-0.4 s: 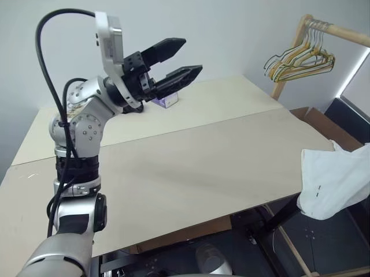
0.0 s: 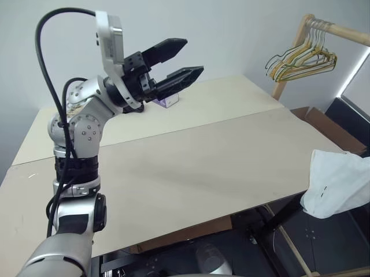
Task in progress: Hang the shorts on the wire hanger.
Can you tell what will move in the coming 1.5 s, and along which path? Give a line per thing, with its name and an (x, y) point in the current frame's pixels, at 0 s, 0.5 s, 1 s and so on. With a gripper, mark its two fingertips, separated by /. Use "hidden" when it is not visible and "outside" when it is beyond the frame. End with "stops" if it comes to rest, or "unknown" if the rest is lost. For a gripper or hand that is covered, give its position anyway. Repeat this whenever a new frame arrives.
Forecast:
left gripper: (187, 41)/(203, 68) (184, 44)/(201, 70) (187, 46)/(202, 73) (159, 117)/(174, 142)

